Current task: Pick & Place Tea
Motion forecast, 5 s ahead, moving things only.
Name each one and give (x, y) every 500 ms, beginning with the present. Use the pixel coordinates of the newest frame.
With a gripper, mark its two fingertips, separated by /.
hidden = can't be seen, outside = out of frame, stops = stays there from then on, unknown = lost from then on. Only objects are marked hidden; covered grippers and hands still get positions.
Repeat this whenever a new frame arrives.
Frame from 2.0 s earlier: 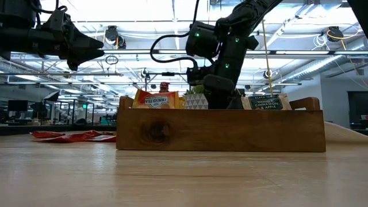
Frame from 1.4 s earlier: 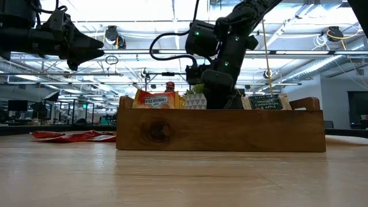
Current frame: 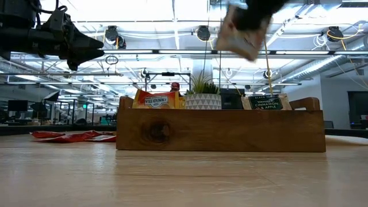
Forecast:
beige vanilla cinnamon tea packet: (243, 33) (278, 94) (265, 100) (263, 111) (265, 117) (267, 117) (272, 118) (266, 117) (261, 116) stops
robot's right gripper: (238, 35)/(238, 35) (271, 93)/(271, 93) (261, 105)/(261, 105) (254, 95)/(253, 93) (239, 73)/(239, 73) (273, 114)/(273, 114) (287, 137)/(287, 137) (269, 132)/(269, 132) (256, 115)/(256, 115) (213, 95)/(213, 95) (195, 121)/(195, 121)

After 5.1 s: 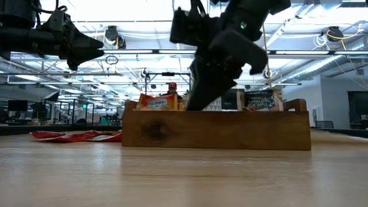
beige vanilla cinnamon tea packet: hidden hidden hidden hidden hidden hidden hidden hidden (203, 42) (241, 74) (258, 91)
robot's right gripper: (188, 118)/(188, 118) (187, 115)/(187, 115) (174, 61)/(174, 61) (167, 91)/(168, 89) (161, 130)/(161, 123) (166, 135)/(166, 131) (166, 141)/(166, 139) (165, 109)/(165, 109) (203, 24)/(203, 24) (266, 76)/(266, 76) (265, 107)/(265, 105)

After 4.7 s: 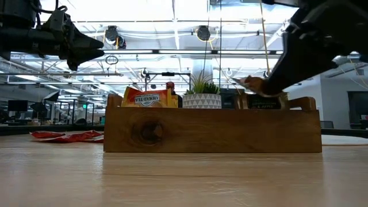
beige vanilla cinnamon tea packet: (256, 86) (259, 95) (262, 103) (263, 106) (264, 108) (264, 117) (260, 117) stops
robot's right gripper: (263, 91)/(263, 91) (266, 110)/(265, 106) (267, 75)/(267, 76) (251, 87)/(251, 87) (264, 104)/(264, 104) (274, 133)/(274, 133) (259, 120)/(259, 120) (254, 114)/(254, 114) (183, 55)/(183, 55) (189, 101)/(188, 100) (186, 138)/(179, 130)

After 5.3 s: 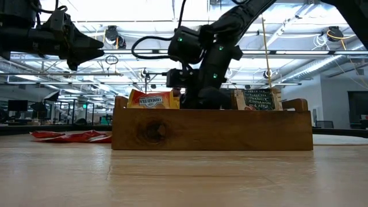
beige vanilla cinnamon tea packet: hidden hidden hidden (230, 61) (261, 57) (245, 94) (244, 93) (243, 97) (258, 108) (289, 135) (298, 141)
robot's right gripper: (193, 144)/(186, 139) (203, 144)/(200, 140) (197, 110)/(197, 110) (235, 67)/(235, 67) (262, 63)/(262, 63) (243, 96)/(243, 96) (244, 97)/(244, 97) (244, 102)/(246, 101) (243, 72)/(245, 72) (246, 67)/(247, 68) outside

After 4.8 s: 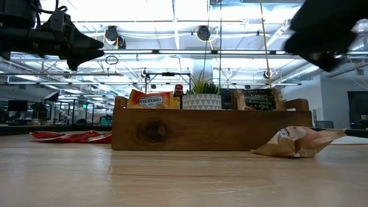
beige vanilla cinnamon tea packet: (260, 116) (260, 116) (260, 116) (260, 116) (260, 116) (258, 116) (257, 116) (257, 116) (256, 116) (253, 116) (252, 116)
beige vanilla cinnamon tea packet: (298, 141) (298, 141) (298, 141) (295, 141) (284, 138) (233, 50) (239, 27) (262, 67) (262, 90) (259, 100) (256, 104)
robot's right gripper: (295, 33)/(289, 49) (326, 92)/(336, 111) (323, 124)/(338, 142) (321, 127)/(335, 146) (304, 136)/(312, 148) (263, 70)/(263, 70) (264, 18)/(264, 18) (279, 58)/(279, 58) (287, 88)/(287, 88) (275, 94)/(275, 94) (255, 86)/(251, 86)

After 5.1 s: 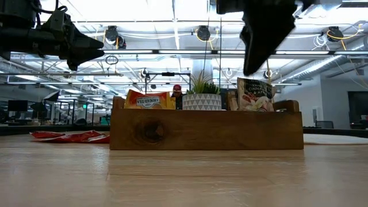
wooden tea box: (206, 126) (206, 126) (208, 126) (203, 126) (198, 126) (193, 126) (202, 126) (207, 126) stops
beige vanilla cinnamon tea packet: (252, 116) (252, 116) (254, 116) (249, 116) (245, 116) (241, 116) (248, 116) (252, 116) stops
beige vanilla cinnamon tea packet: (256, 104) (256, 104) (258, 105) (252, 108) (247, 110) (241, 113) (256, 111) (262, 111) stops
robot's right gripper: (249, 76)/(246, 77) (251, 92)/(251, 92) (259, 115)/(259, 115) (263, 114)/(263, 114) (262, 134)/(262, 134) (247, 136)/(247, 136) (258, 152)/(258, 152) (234, 110)/(234, 110) (153, 40)/(153, 40) (144, 61)/(148, 63) (180, 76)/(183, 80)

